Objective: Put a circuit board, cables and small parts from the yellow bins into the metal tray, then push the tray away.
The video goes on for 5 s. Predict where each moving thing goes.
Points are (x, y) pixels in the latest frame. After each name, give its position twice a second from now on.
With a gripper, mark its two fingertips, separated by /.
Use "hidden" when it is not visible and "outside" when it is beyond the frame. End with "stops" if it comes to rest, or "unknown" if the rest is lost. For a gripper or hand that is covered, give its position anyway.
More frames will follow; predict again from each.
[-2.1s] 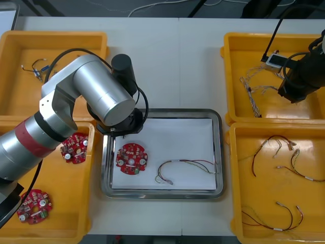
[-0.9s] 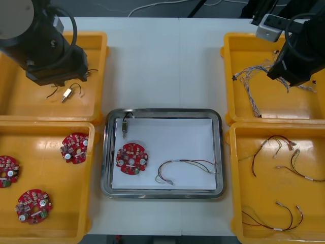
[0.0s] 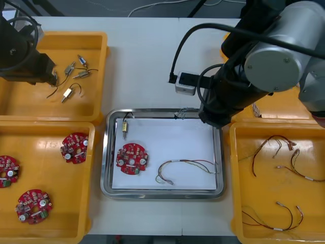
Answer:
twisted grey-white cable: (206, 114) (190, 130) (179, 140) stops
small solenoid with orange label: (69, 93) (69, 93) (69, 93) (69, 93) (69, 93) (69, 93) (69, 93) (69, 93) (66, 92) (61, 92) (56, 92)
robot's left gripper: (54, 83)/(37, 83) (47, 91)/(31, 90) (56, 87)/(41, 83) (68, 88)/(54, 84) (77, 90)/(64, 85) (76, 90)/(63, 86) (74, 94)/(62, 90) (76, 95)/(64, 91) (76, 96)/(66, 92) (73, 95)/(69, 94) (64, 94)/(60, 92)
robot's right gripper: (202, 114)/(202, 114) (183, 133)/(183, 132) (181, 141)/(181, 141) (181, 147)/(182, 131) (183, 140)/(185, 124) (199, 126)/(203, 110) (221, 107)/(228, 93) (242, 110)/(256, 102) (259, 112)/(277, 110) (292, 126)/(311, 129) (303, 134)/(324, 138)

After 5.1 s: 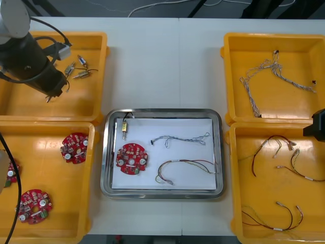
small solenoid with orange label: (55, 92) (73, 71) (97, 86) (108, 109) hidden hidden hidden (138, 128) stops
robot's left gripper: (60, 94)/(56, 92) (77, 72)/(72, 72) (103, 89)/(97, 88) (111, 112)/(105, 113) (110, 123)/(105, 123) (122, 129)/(117, 129) (132, 132)/(127, 132) (140, 131)/(136, 131) (142, 130)/(137, 130) (146, 129)/(132, 129) (144, 125)/(129, 126)

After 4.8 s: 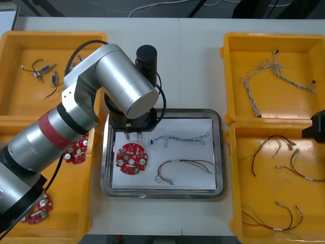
robot's left gripper: (144, 129)/(129, 129) (140, 111)/(122, 112) (101, 84)/(83, 84) (65, 80)/(46, 80) (43, 98)/(24, 98) (36, 112)/(17, 114) (36, 108)/(17, 108) stops
robot's right gripper: (304, 136)/(324, 140) (290, 140)/(310, 140) (254, 153)/(271, 146) (223, 170)/(236, 156) (190, 178)/(199, 162) (169, 191)/(173, 172) (162, 198)/(164, 180) (162, 203)/(163, 184) (163, 202)/(164, 184) (164, 202)/(164, 186) (163, 197)/(163, 191)

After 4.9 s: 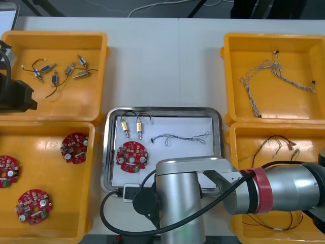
metal tray lined with white paper: (162, 152) (162, 139) (163, 119) (164, 99) (165, 81) (167, 67) (166, 57) (164, 52) stops
round red circuit board: (132, 157) (132, 143) (134, 123) (136, 103) (136, 89) (139, 75) (139, 64) (136, 59) stops
twisted grey-white cable: (181, 139) (181, 127) (181, 109) (181, 90) (179, 72) (181, 58) (180, 50) (178, 46) stops
small solenoid with yellow label: (125, 125) (126, 113) (128, 95) (131, 77) (128, 63) (131, 51) (132, 41) (130, 35) stops
small solenoid with orange label: (140, 126) (141, 114) (142, 96) (144, 78) (142, 64) (144, 51) (145, 41) (143, 36) stops
robot's right gripper: (163, 197)/(164, 191) (160, 185)/(161, 180) (165, 161)/(165, 157) (163, 137)/(164, 133) (167, 116)/(167, 112) (170, 101)/(170, 97) (166, 90)/(166, 87) (163, 84)/(163, 81) (160, 89)/(161, 74) (158, 92)/(158, 76) (184, 105)/(190, 88)

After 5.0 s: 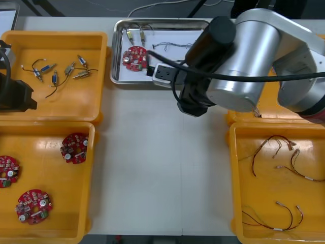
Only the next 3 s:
robot's right gripper: (184, 105)/(190, 88) (227, 120)/(239, 105) (266, 122)/(282, 113) (295, 126)/(314, 121) (308, 134)/outside (310, 138)/outside (310, 138)/outside

